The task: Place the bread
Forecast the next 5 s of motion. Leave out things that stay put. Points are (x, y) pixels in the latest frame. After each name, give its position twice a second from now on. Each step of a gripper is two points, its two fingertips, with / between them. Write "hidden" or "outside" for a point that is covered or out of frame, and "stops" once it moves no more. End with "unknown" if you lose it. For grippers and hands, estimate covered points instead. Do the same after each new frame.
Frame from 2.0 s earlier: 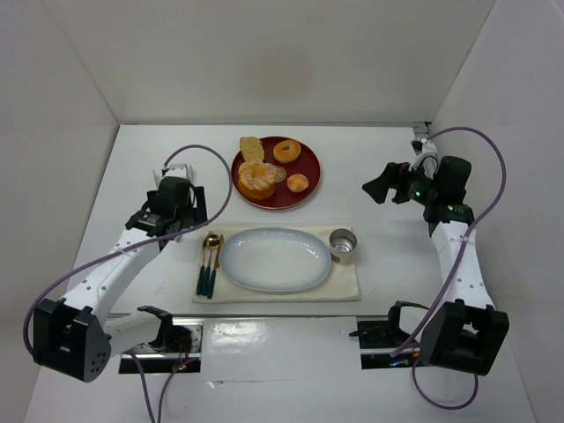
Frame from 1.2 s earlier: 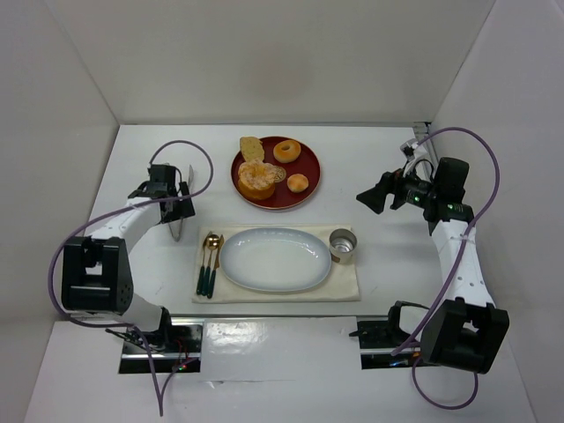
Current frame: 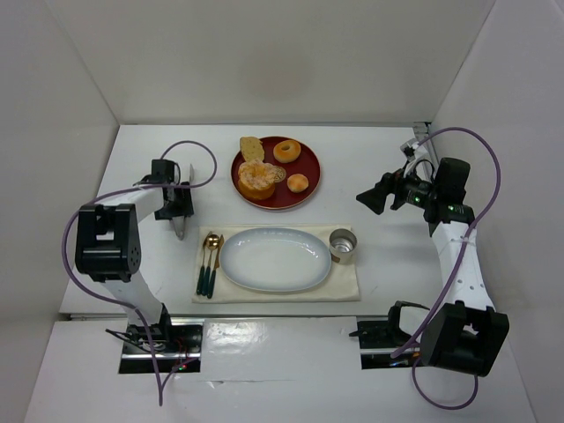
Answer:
metal tongs: (180, 199) (180, 195) (190, 174) (211, 175) (245, 167) (277, 178) (284, 187) (283, 190) stops
left gripper: (166, 218)/(187, 215) (173, 212)/(184, 211) (182, 195)/(194, 193) (198, 190)/(209, 194) (227, 179)/(237, 186) (260, 188)/(269, 195) (267, 194)/(276, 202) (268, 197)/(277, 204) stops

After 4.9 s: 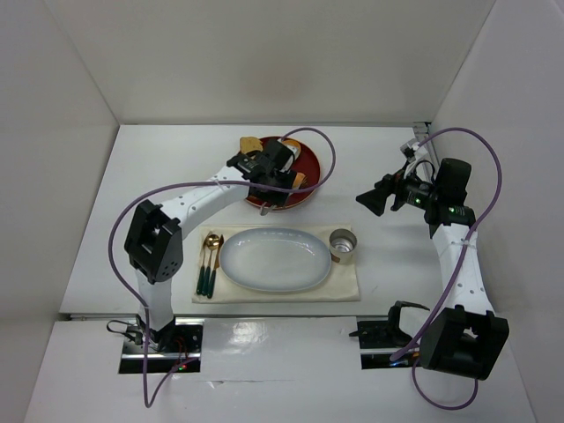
metal tongs: (283, 194) (282, 195) (282, 195) (281, 189) (270, 204) (255, 247) (255, 253) (254, 254) (254, 252) (266, 228) (275, 179)
small round bread roll: (296, 182) (295, 182) (295, 182) (298, 173) (294, 190) (281, 238) (280, 249) (280, 252) stops
left gripper: (271, 199)/(279, 207) (271, 201)/(279, 207) (271, 200)/(279, 206) (266, 195)/(275, 202) (254, 211)/(261, 219) (240, 249)/(245, 259) (240, 256)/(244, 268) (239, 255)/(246, 270) (238, 254)/(246, 272) (246, 230)/(255, 248) (256, 186)/(267, 201)

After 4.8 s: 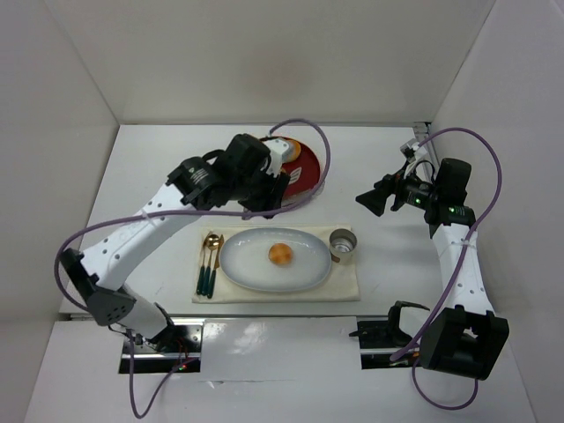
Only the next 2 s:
metal tongs: (279, 193) (262, 153) (187, 171) (177, 185) (173, 193)
left gripper: (260, 201)/(271, 218) (245, 161)/(258, 171) (176, 187)/(190, 190) (168, 201)/(183, 201) (162, 210)/(182, 207)

